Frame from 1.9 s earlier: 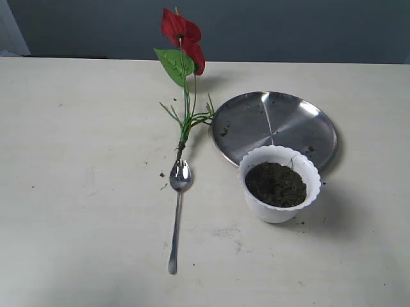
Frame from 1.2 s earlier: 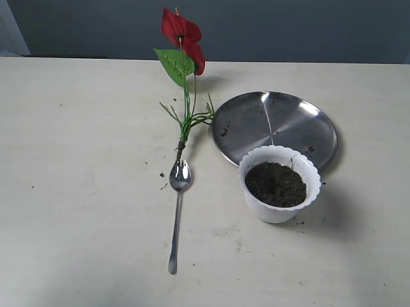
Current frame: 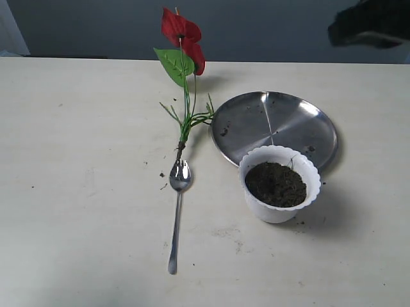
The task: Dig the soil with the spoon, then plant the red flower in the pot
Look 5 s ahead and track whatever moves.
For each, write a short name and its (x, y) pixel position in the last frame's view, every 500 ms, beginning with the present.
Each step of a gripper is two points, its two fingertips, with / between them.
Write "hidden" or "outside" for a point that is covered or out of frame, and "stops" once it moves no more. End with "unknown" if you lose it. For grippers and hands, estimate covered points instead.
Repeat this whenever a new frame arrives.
metal spoon: (177, 210) (177, 210) (177, 210) (177, 210) (182, 213) (188, 171) (248, 103) (299, 109) (323, 128) (329, 127) (314, 140)
robot's right gripper: (329, 37)/(329, 37) (198, 142)/(198, 142) (152, 192)/(180, 176) (163, 218)/(190, 206) (179, 218)/(181, 217) (177, 175)/(179, 173) (258, 63)/(260, 60) (312, 101)/(312, 98) (341, 119)/(340, 116) (340, 128)/(338, 126) (312, 143)/(310, 142)

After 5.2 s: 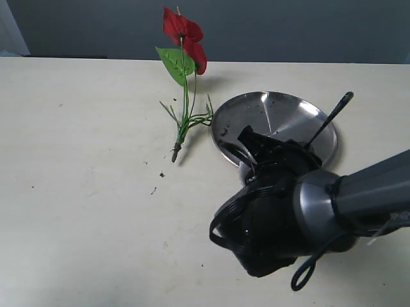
metal spoon: (306, 147) (298, 144) (292, 141) (292, 136) (292, 132) (303, 131) (345, 127) (350, 127) (294, 109) (279, 129) (279, 129)
white pot of soil: (279, 184) (275, 183) (268, 182) stops
robot's right gripper: (304, 151)/(302, 149) (293, 148)/(291, 147) (290, 144)/(288, 142) (287, 143)/(285, 142) (289, 140)/(286, 139) (283, 131)/(281, 129) (369, 130)/(368, 127) (340, 119)/(342, 117) (287, 115)/(288, 114) (280, 127)/(282, 125) (279, 108)/(287, 101)

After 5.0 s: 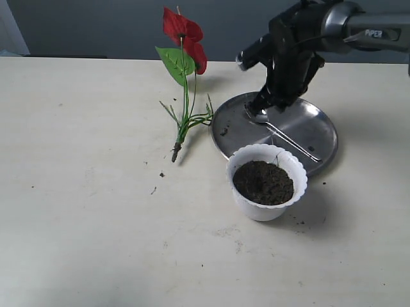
red flower with green stems: (184, 76) (184, 76) (184, 76) (183, 77) (190, 67) (212, 43) (234, 18) (255, 29) (267, 48) (248, 61) (242, 69)
robot's right gripper: (279, 108)/(287, 101) (196, 50)/(220, 48) (181, 99)/(207, 96) (174, 86)/(199, 85) (183, 87)/(193, 87) (183, 70)/(184, 70) outside (327, 11)/(329, 10) (277, 58)/(279, 57) (262, 60)/(263, 59) (254, 76)/(256, 75)

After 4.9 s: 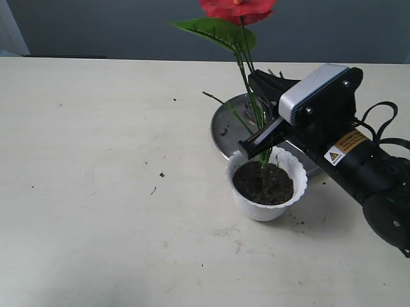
red flower with green stems: (242, 69) (242, 70) (238, 79) (244, 87) (249, 92) (247, 95) (245, 97) (242, 100) (238, 102) (242, 116) (242, 114)
robot's right gripper: (255, 76)/(256, 75) (256, 75)/(257, 74) (251, 93)/(252, 92) (251, 107)/(252, 106) (258, 119)/(260, 118) (258, 131)/(259, 130) (263, 132)/(265, 131) (262, 138)/(263, 138) (262, 139)/(263, 138) (260, 159)/(270, 153) (261, 147)/(271, 141)

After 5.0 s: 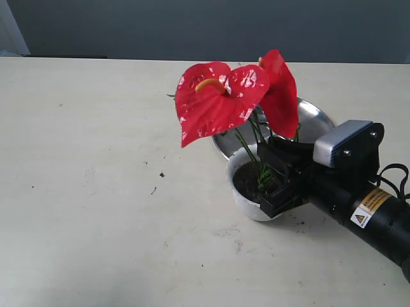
robot's right gripper: (261, 147)/(271, 141) (259, 143)/(277, 133) (254, 145)/(282, 131) (275, 111)/(304, 98) (383, 74)/(383, 74) (395, 66)/(395, 66) outside outside outside stops

